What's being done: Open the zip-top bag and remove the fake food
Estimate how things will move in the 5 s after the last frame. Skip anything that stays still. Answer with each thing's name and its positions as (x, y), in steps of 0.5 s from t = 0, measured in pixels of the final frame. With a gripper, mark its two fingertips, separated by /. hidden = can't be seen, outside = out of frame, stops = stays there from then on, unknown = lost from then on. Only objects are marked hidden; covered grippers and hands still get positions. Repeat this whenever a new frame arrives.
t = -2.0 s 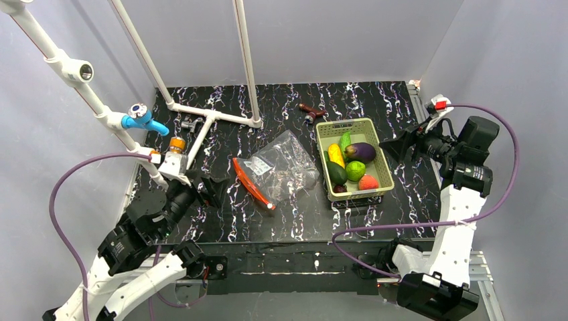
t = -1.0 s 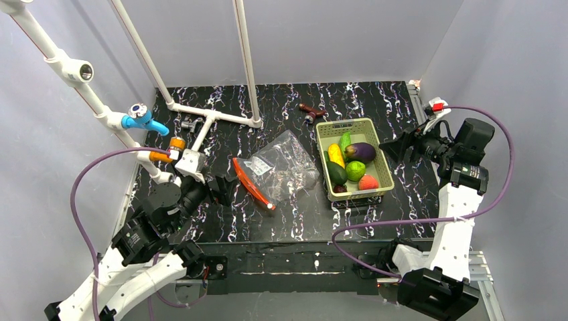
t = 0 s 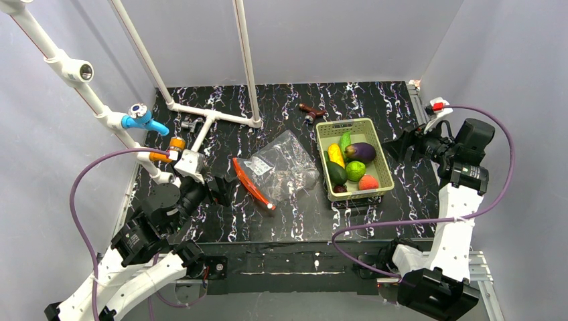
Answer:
robot's right gripper: (382, 142)/(401, 134) (379, 144)/(397, 134) (379, 144)/(397, 134) (395, 141)/(419, 136) (399, 140)/(423, 137) (374, 149)/(388, 139) (372, 151)/(383, 141) (368, 142)/(388, 132) (371, 134)/(394, 125) (376, 133)/(400, 125) (381, 132)/(405, 125)

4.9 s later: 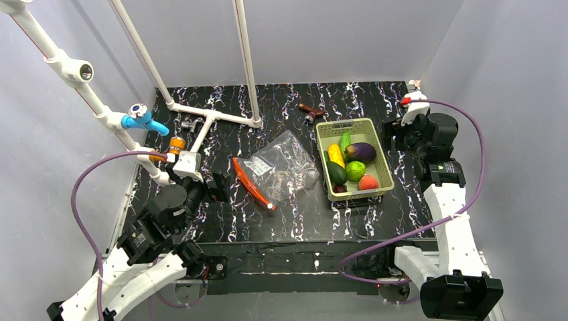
robot's left gripper: (203, 167)/(231, 174) (203, 167)/(231, 174) (202, 167)/(230, 174) (202, 167)/(230, 174) (202, 167)/(230, 174) (202, 167)/(231, 174) (214, 166)/(241, 174) (228, 162)/(254, 171) (224, 153)/(250, 162) (234, 154)/(256, 166) (227, 155)/(251, 164)
robot's right gripper: (381, 132)/(405, 125) (384, 132)/(410, 126) (385, 132)/(411, 126) (387, 133)/(413, 128) (388, 133)/(413, 128) (379, 135)/(403, 127) (376, 137)/(399, 129) (379, 138)/(403, 131) (382, 137)/(406, 131) (374, 140)/(397, 132) (365, 142)/(385, 132)

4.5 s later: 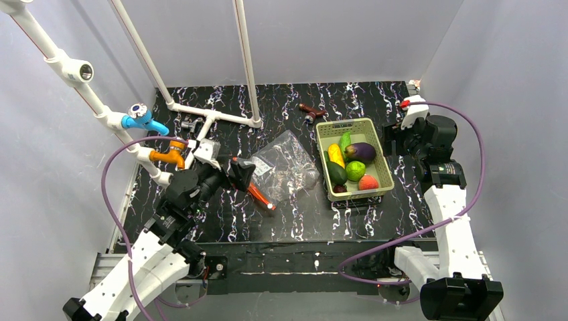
robot's left gripper: (230, 154)/(254, 165) (224, 155)/(249, 163) (226, 153)/(250, 162) (224, 154)/(249, 163) (222, 156)/(247, 165) stops
robot's right gripper: (381, 138)/(406, 132) (365, 141)/(386, 131) (364, 143)/(385, 132) (374, 142)/(397, 134) (375, 144)/(398, 136) (363, 147)/(383, 136) stops

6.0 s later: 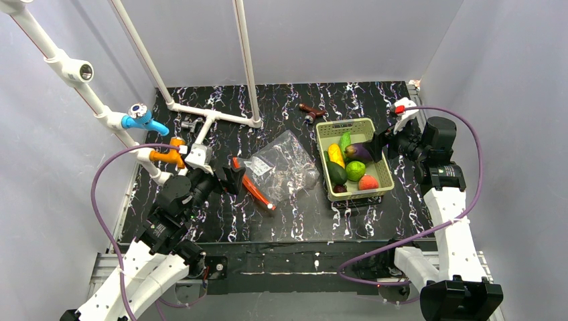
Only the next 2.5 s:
robot's left gripper: (218, 158)/(244, 167) (218, 158)/(243, 167) (218, 158)/(243, 167) (218, 158)/(243, 167) (233, 162)/(255, 173) (237, 165)/(258, 176)

